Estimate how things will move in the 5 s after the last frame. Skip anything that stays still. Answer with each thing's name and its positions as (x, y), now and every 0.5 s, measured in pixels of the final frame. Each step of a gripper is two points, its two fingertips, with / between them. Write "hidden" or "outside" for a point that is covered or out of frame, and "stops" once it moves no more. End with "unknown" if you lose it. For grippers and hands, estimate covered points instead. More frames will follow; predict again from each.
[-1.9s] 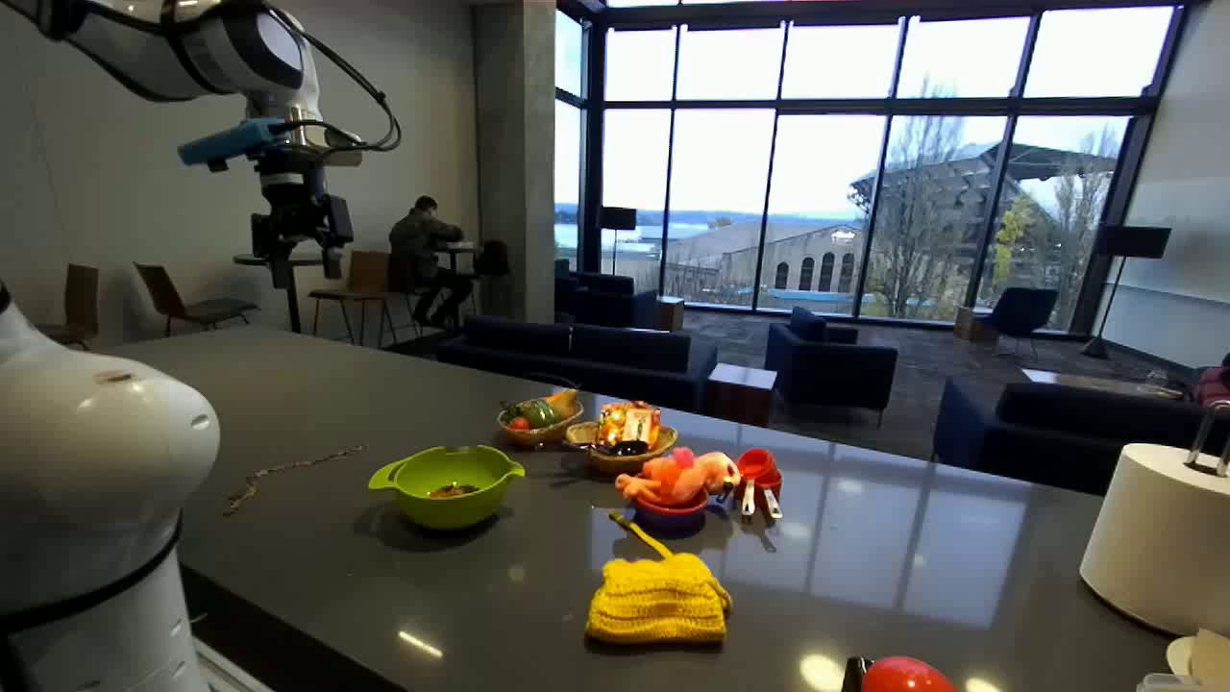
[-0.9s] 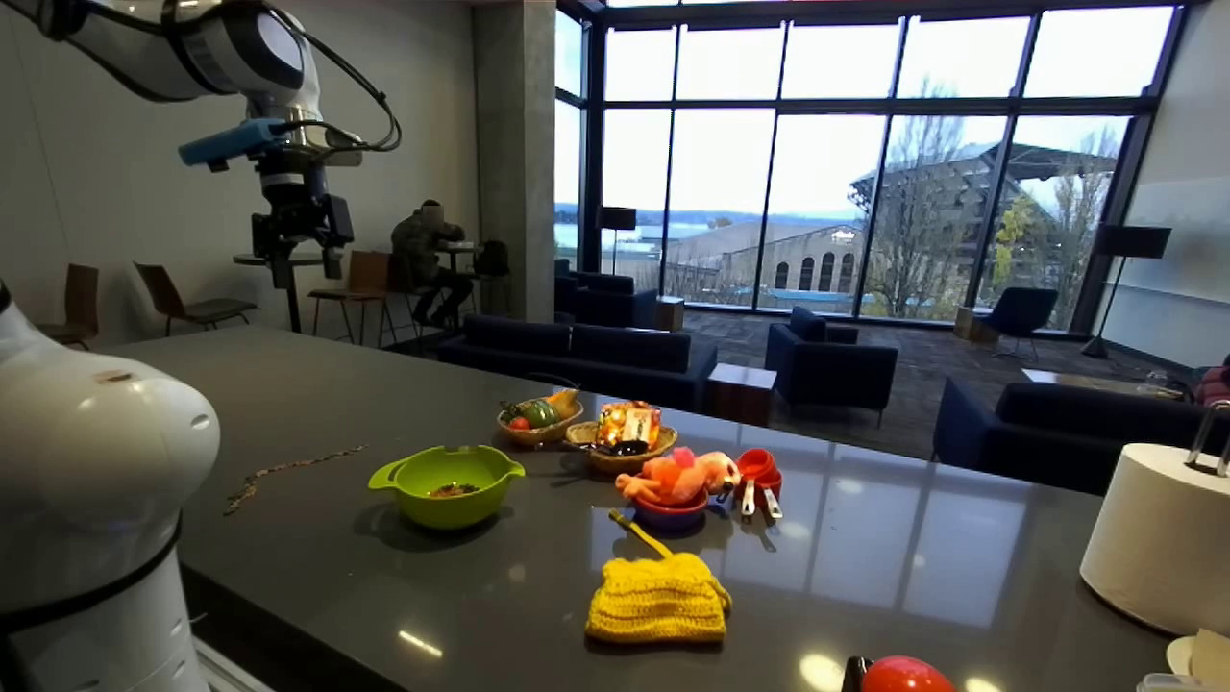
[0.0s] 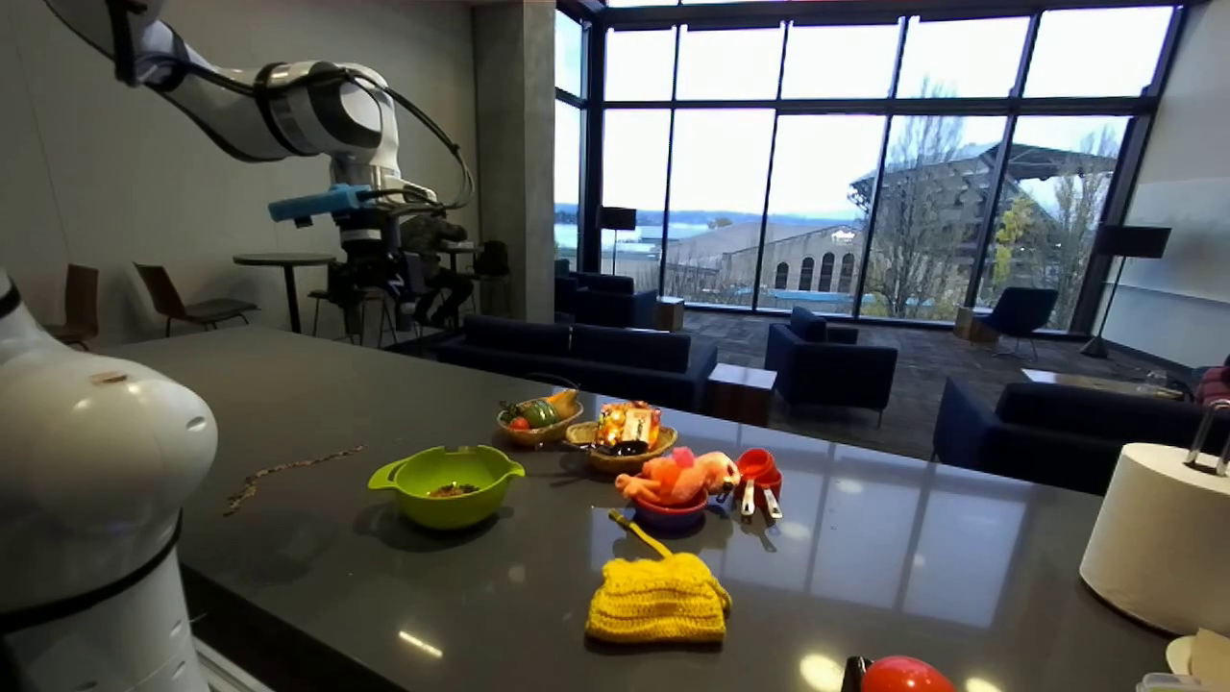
gripper: (403, 332)/(356, 334) (454, 378)/(410, 378) (483, 414)/(441, 409) (512, 442)/(472, 431) (529, 453)/(491, 439) (527, 452)/(488, 439) (550, 472)/(508, 457) (588, 497)/(545, 482) (622, 521)/(576, 505) (630, 550)/(582, 532) (626, 579)/(578, 558)

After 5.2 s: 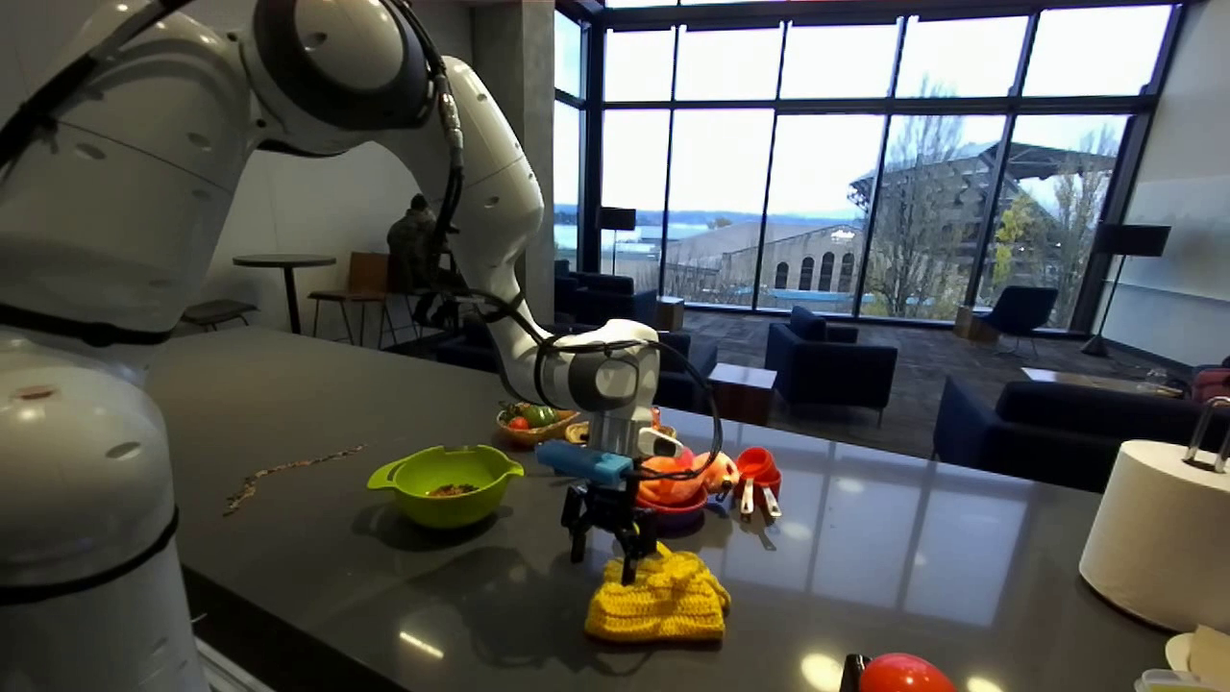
yellow knitted cloth: (657, 598) (657, 598) (656, 596) (655, 592) (644, 564) (634, 530) (630, 500) (620, 466) (619, 457) (567, 465) (525, 469)
gripper: (628, 583)/(580, 562) (637, 578)/(593, 562) (629, 577)/(612, 571) (625, 560)/(622, 559) (628, 505)/(626, 505) (621, 466)/(618, 465) (622, 428)/(619, 427) (633, 384)/(631, 383) (622, 371)/(620, 370) (579, 374)/(577, 374) (536, 377)/(533, 376)

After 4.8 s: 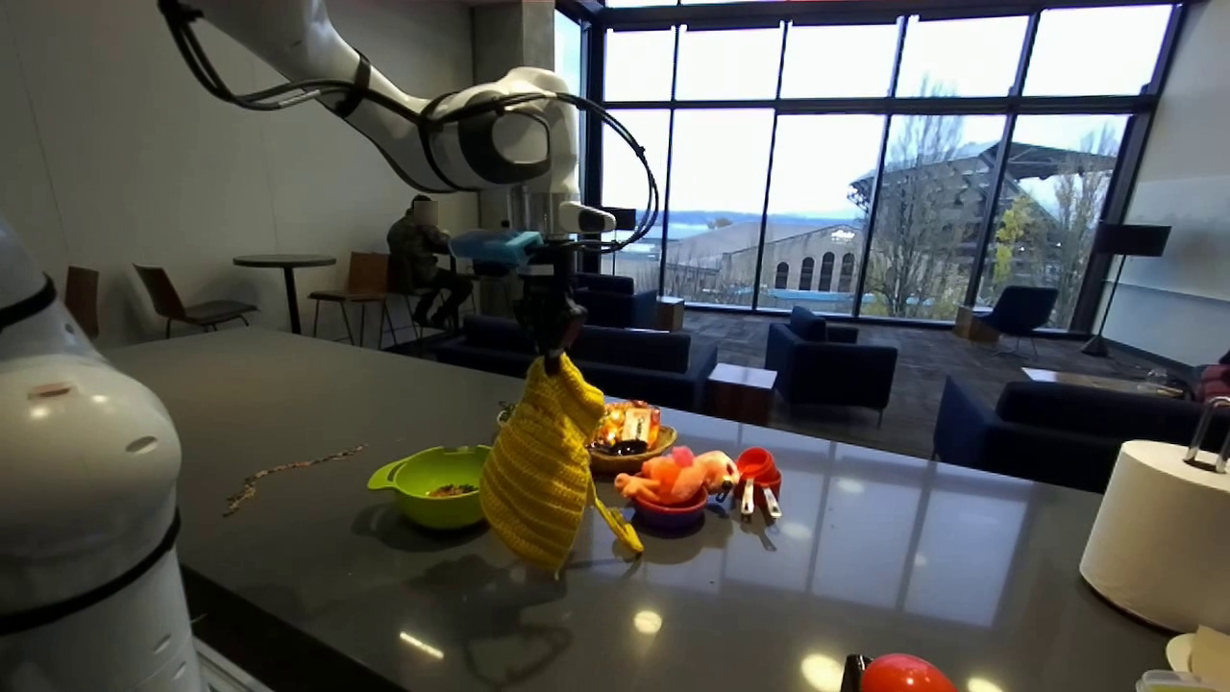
yellow knitted cloth: (540, 465) (505, 476) (498, 492) (506, 545) (522, 566) (540, 579) (555, 590) stops
gripper: (552, 373)/(550, 373) (517, 383)/(514, 382) (515, 402)/(512, 401) (535, 450)/(531, 448) (581, 466)/(577, 465) (632, 465)/(613, 457) (663, 465)/(621, 452) (566, 485)/(523, 463) (514, 493)/(468, 469) (506, 507)/(453, 487) (501, 529)/(448, 513)

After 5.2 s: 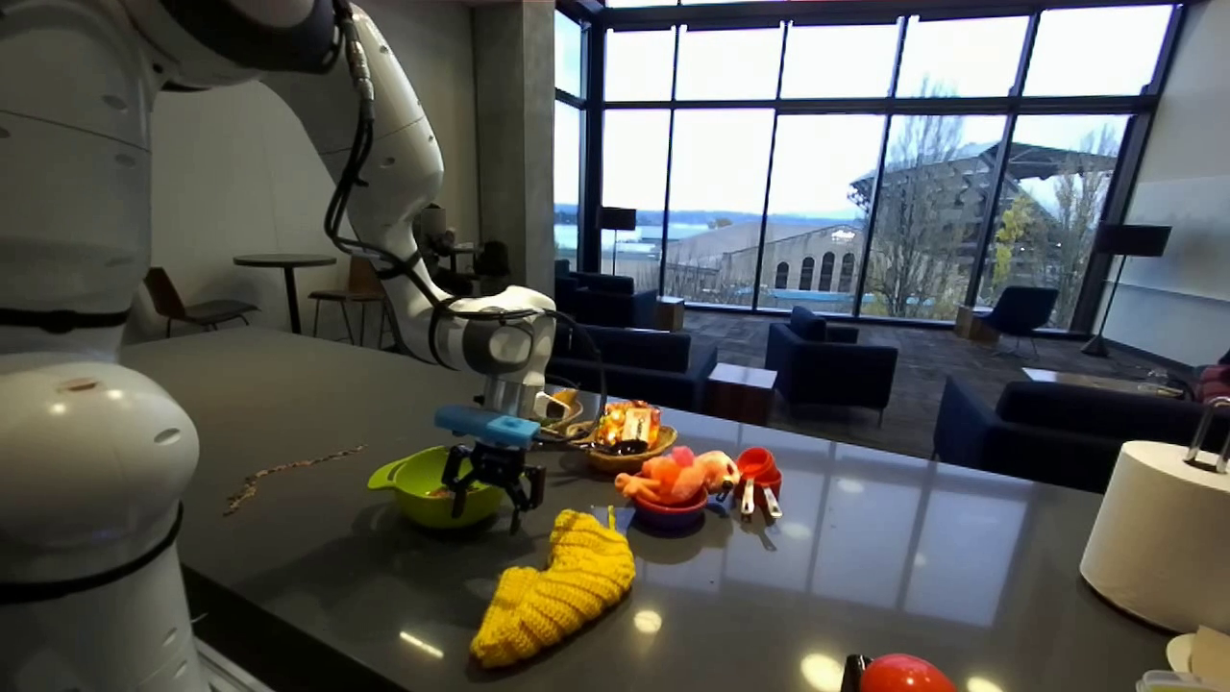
yellow knitted cloth: (555, 590) (555, 590) (558, 593) (565, 598) (580, 609) (598, 618) stops
gripper: (512, 533)/(459, 518) (550, 531)/(498, 519) (571, 538)/(520, 526) (607, 546)/(556, 539) (644, 557)/(593, 549) (659, 579)/(609, 565) (659, 580)/(611, 566) (633, 583)/(587, 566) (615, 566)/(591, 554) (634, 544)/(617, 536) (647, 541)/(647, 541)

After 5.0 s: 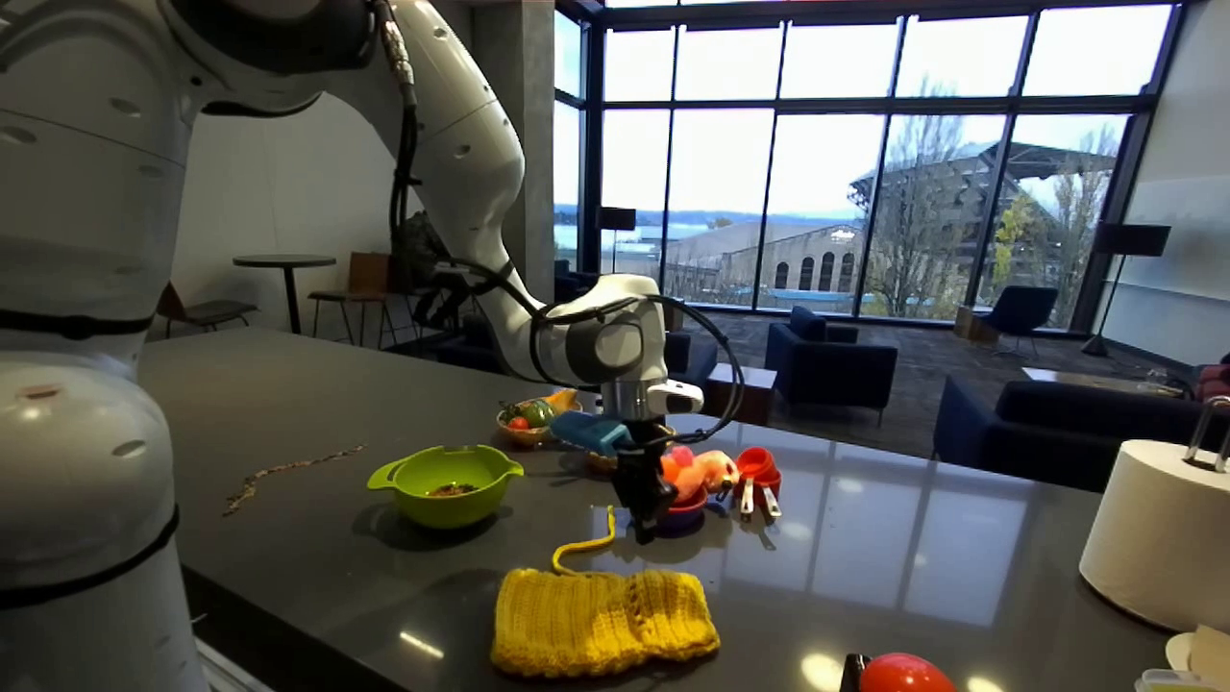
gripper: (647, 541)/(647, 541) (645, 562)/(645, 562) (648, 576)/(648, 575) (653, 585)/(653, 585) stops

